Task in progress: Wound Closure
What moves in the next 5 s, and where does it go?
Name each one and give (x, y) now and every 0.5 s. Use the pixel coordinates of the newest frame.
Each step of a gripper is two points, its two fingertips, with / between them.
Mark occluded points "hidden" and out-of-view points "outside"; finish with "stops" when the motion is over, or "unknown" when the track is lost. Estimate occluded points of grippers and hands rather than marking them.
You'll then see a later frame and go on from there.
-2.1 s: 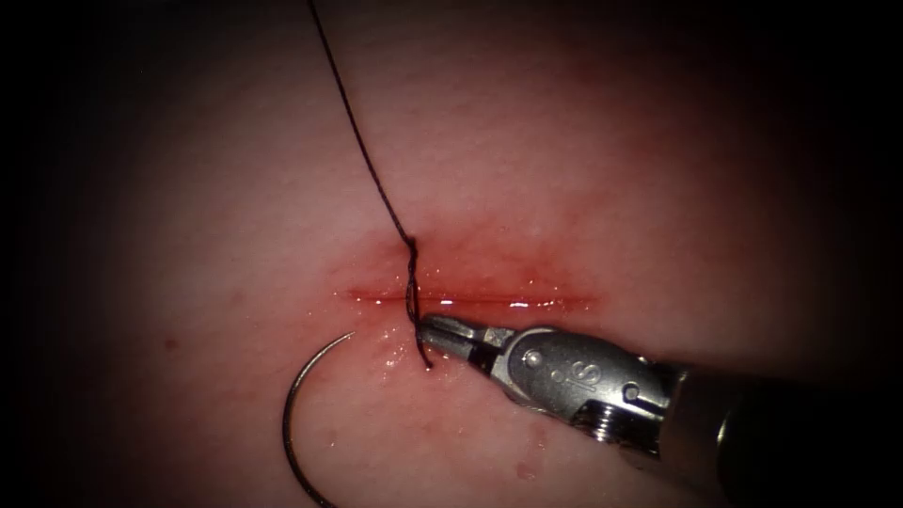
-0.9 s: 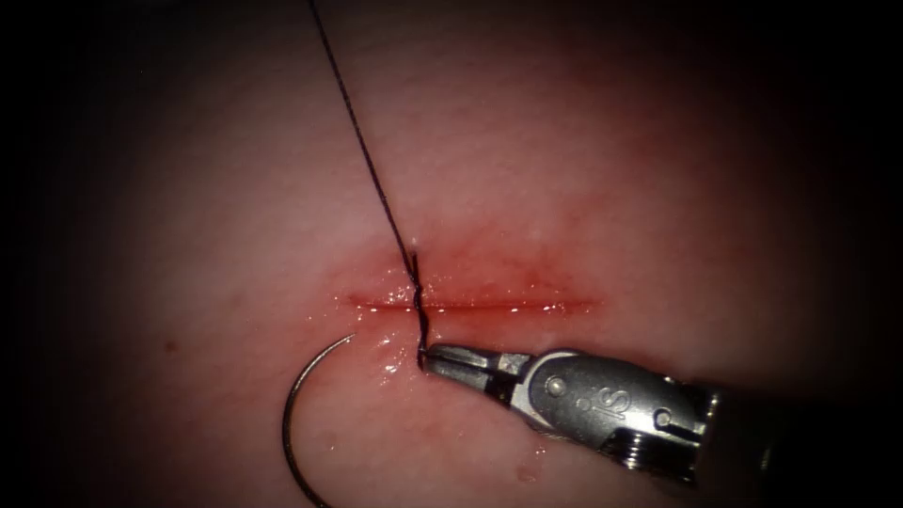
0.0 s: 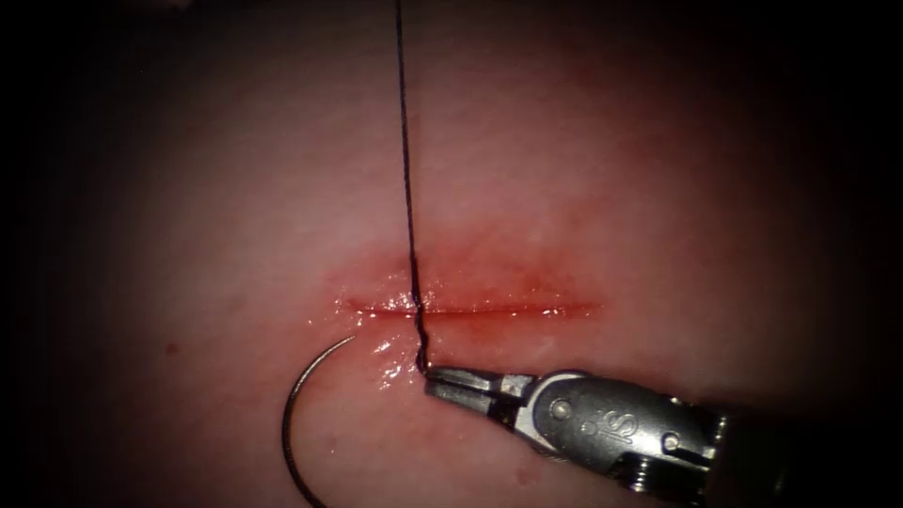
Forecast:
black suture thread: (408, 195) (428, 202) (435, 202) (435, 195) (432, 195) (429, 198) (429, 195) (433, 195) (438, 189) stops
right needle driver gripper: (430, 373)/(426, 388) (434, 393)/(430, 407) (405, 481)/(399, 497) (424, 463)/(418, 491) (476, 378)/(463, 471) (454, 316)/(439, 404) (449, 350)/(444, 365) (446, 347)/(442, 361) (426, 418)/(422, 433) (416, 440)/(415, 468) (418, 388)/(427, 450)

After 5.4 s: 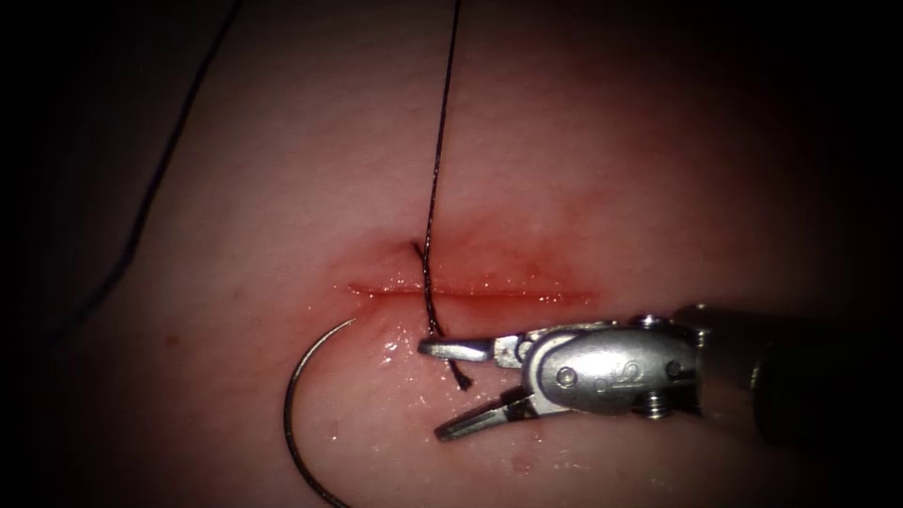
black suture thread: (436, 186) (433, 186) (433, 186) (432, 184) (438, 188) (441, 196) (441, 206) (434, 212) (429, 213) (420, 211) (407, 210)
right needle driver gripper: (420, 347)/(436, 435) (408, 332)/(424, 416) (406, 327)/(419, 395) (404, 343)/(405, 356) (401, 348)/(398, 360) (402, 353)/(399, 364) (404, 369)/(401, 379) (393, 430)/(390, 440) (385, 473)/(382, 485) (388, 473)/(388, 501) (398, 453)/(401, 503)

